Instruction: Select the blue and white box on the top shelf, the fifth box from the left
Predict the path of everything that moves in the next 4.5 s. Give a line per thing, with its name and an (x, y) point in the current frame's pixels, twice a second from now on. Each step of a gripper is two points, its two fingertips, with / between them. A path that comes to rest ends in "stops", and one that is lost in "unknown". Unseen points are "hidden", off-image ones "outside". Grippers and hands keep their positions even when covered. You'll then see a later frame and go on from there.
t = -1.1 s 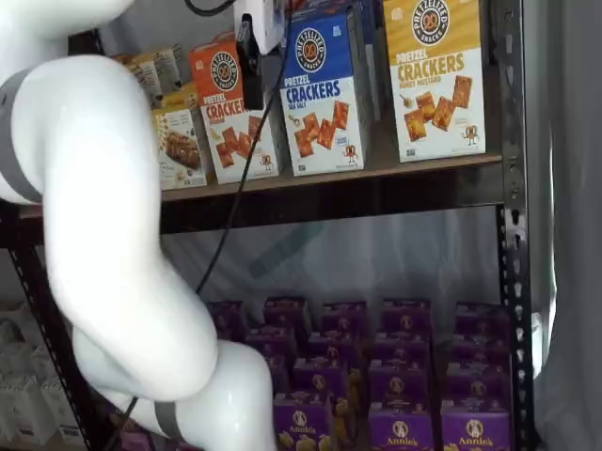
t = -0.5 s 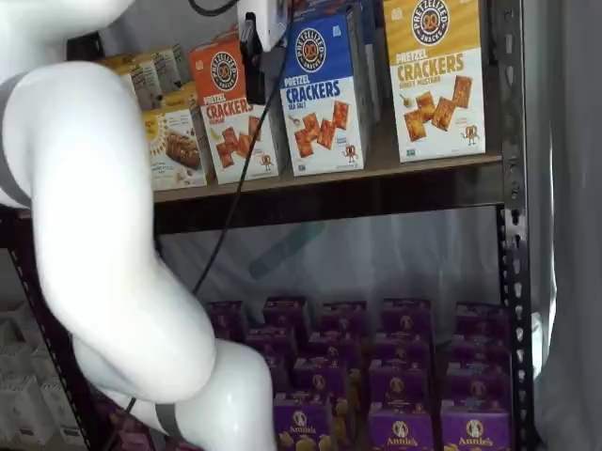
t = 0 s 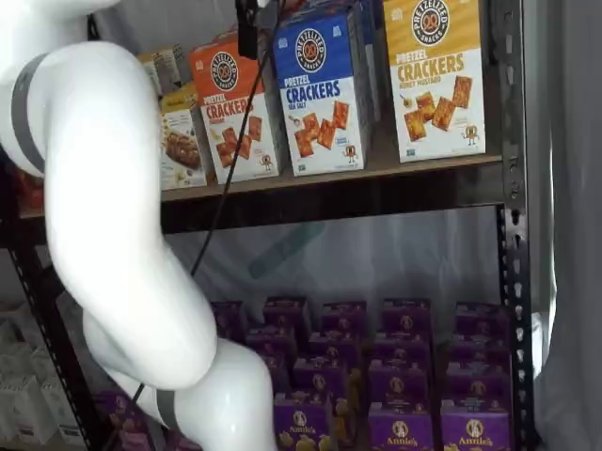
blue and white pretzel crackers box: (322, 93) (322, 93) (322, 93) (322, 93) (320, 94) (320, 95) (318, 97) (313, 103) (308, 109) (305, 113)
robot gripper: (247, 57)/(254, 56) (261, 32)/(266, 33) (286, 38)/(290, 34) (301, 47)/(305, 41) (305, 61)/(309, 54) (305, 67)/(309, 60) (304, 69)/(307, 63) (299, 73)/(302, 67) (294, 77)/(298, 71) (291, 80)/(295, 73)

